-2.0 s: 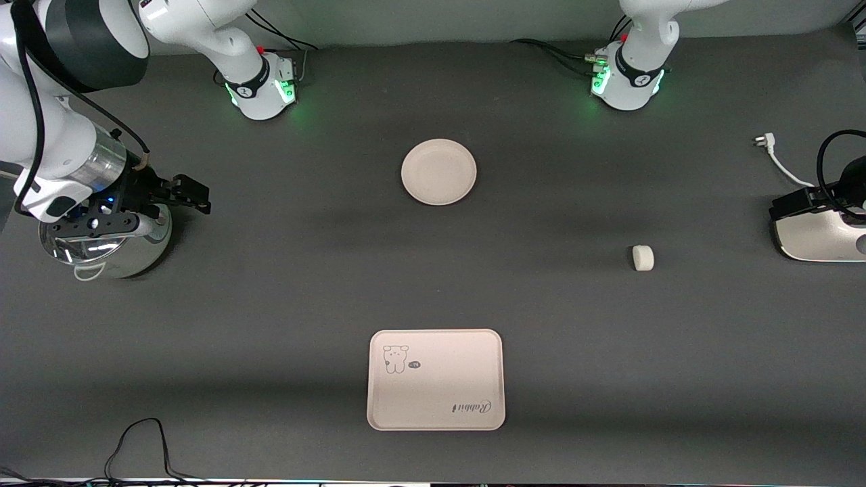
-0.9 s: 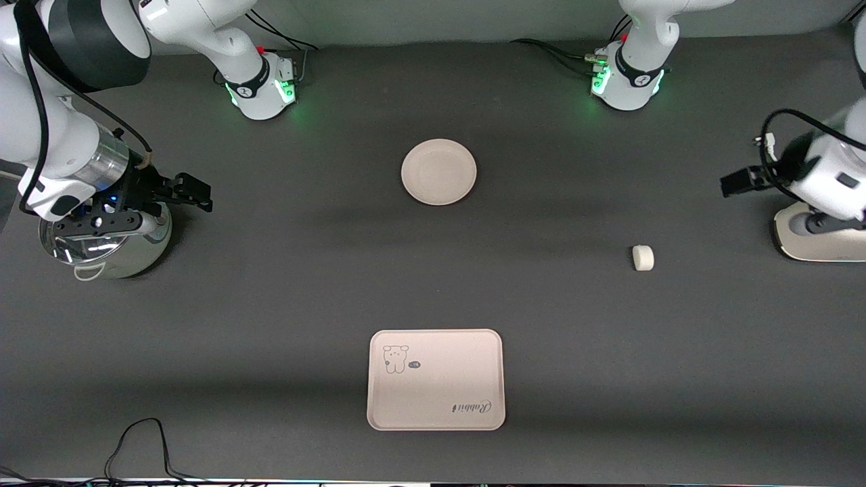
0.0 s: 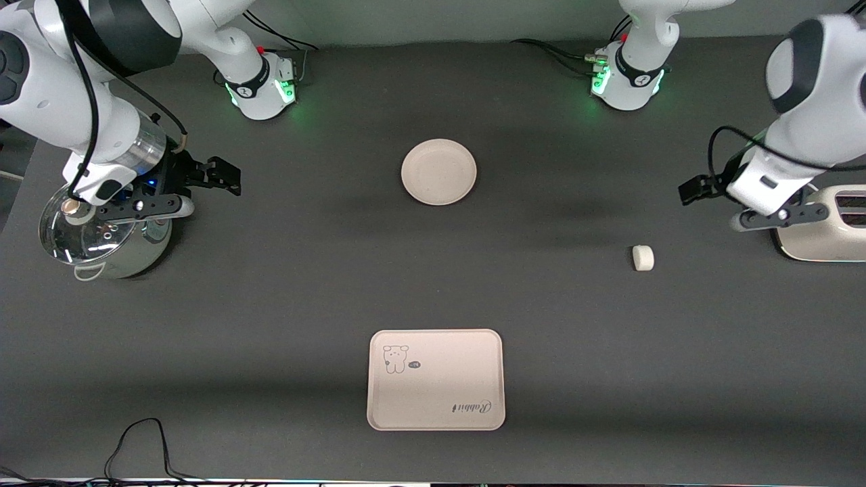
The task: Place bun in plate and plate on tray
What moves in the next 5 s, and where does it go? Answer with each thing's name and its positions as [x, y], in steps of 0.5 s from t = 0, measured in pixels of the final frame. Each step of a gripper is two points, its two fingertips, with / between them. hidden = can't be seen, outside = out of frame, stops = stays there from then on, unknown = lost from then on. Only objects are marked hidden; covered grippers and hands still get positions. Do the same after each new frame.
small white bun: [643, 257] [643, 257] [643, 257] [643, 257] [643, 258] [644, 261] [658, 242] [670, 207] [631, 183] hidden hidden
robot's left gripper: [686, 199]/[734, 194] [651, 230]/[691, 227] [634, 247]/[671, 246] [625, 257]/[659, 257] [631, 258]/[649, 258] [638, 260]/[649, 261] [652, 244]/[663, 244] [668, 208]/[683, 207] [583, 175]/[599, 173] [465, 156]/[479, 154] [435, 159]/[448, 158]

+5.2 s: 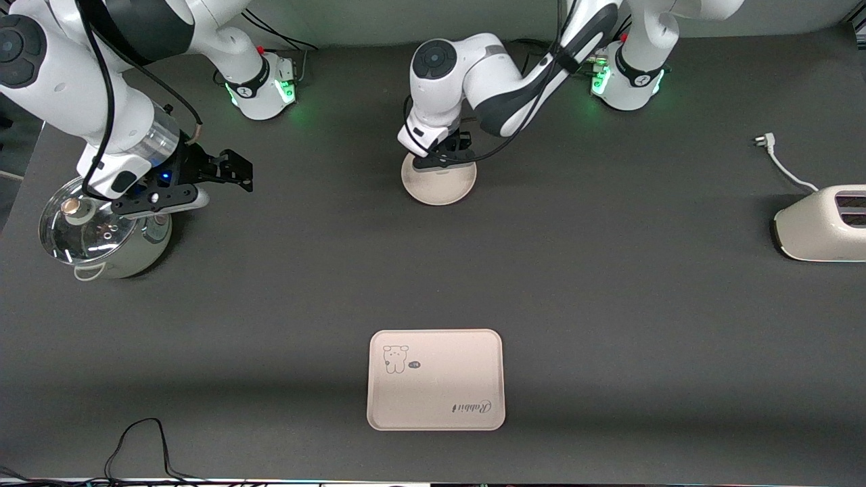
robot's left gripper: [433, 162]/[446, 160] [436, 170]/[448, 168] [432, 170]/[444, 167] [421, 171]/[451, 164] [434, 215]/[469, 204] [516, 275]/[556, 262] [670, 276]/[718, 265] [716, 228]/[766, 215] [749, 205]/[800, 189] [737, 200]/[787, 186] [735, 199]/[785, 185]
robot's right gripper: [203, 196]/[249, 188] [200, 196]/[246, 188] [199, 196]/[246, 188] [199, 196]/[246, 188] [200, 196]/[246, 188] [202, 194]/[248, 188] [214, 189]/[260, 185] [216, 189]/[262, 184] [216, 189]/[262, 184] [217, 188]/[264, 183] [278, 188]/[323, 183]

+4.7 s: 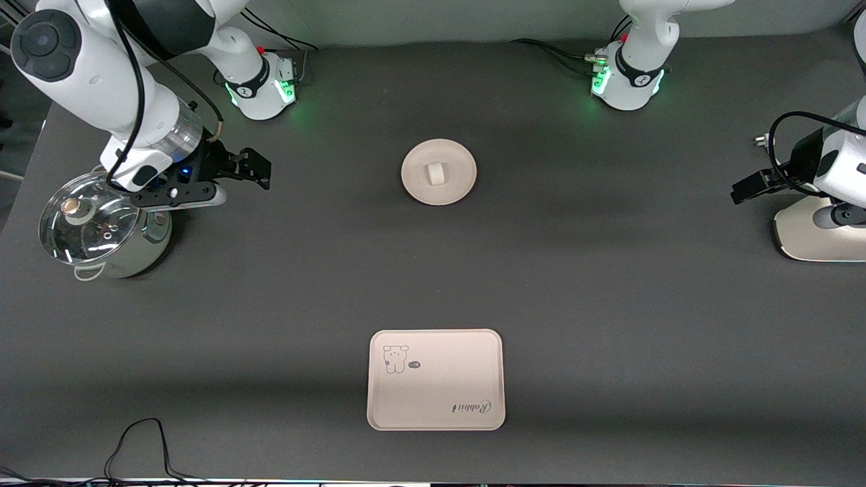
small white bun: [436, 173] [436, 173] [436, 173] [436, 173] [436, 173] [436, 173] [436, 173] [442, 178] [448, 183] [450, 218] [437, 314]
round cream plate: [438, 172] [438, 172] [438, 172] [438, 172] [438, 172] [438, 172] [438, 172] [444, 179] [450, 187] [447, 224] [430, 322]
robot's right gripper: [220, 190]/[267, 185] [308, 185]/[352, 180] [343, 196]/[383, 190] [376, 182]/[412, 179] [377, 197]/[411, 194] [385, 193]/[416, 191] [394, 189]/[418, 187] [399, 191]/[411, 190] [410, 189]/[413, 189] [411, 209]/[413, 209] [370, 320]/[372, 321]

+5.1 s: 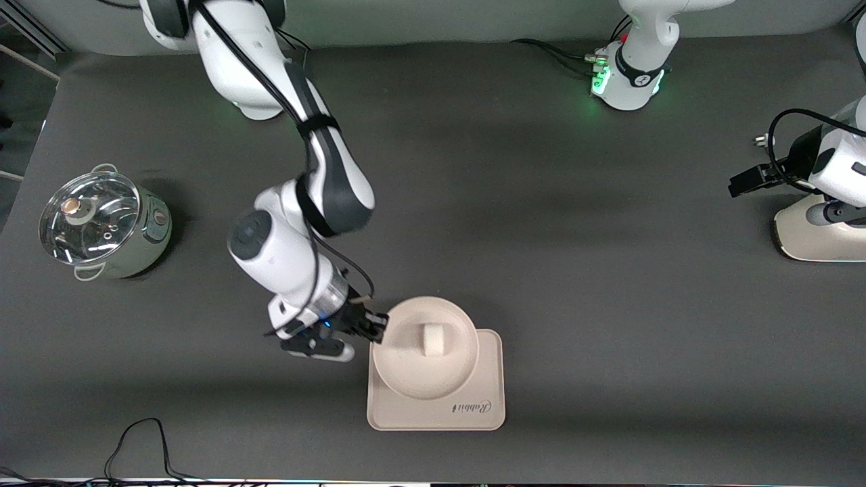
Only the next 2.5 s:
small white bun: [433, 340] [442, 374] stops
round cream plate: [425, 348] [437, 383] stops
robot's right gripper: [378, 341]/[380, 341] [394, 374]/[397, 375] [373, 360]/[403, 360] [276, 300]/[318, 298] [160, 204]/[207, 202] [146, 199]/[193, 197]

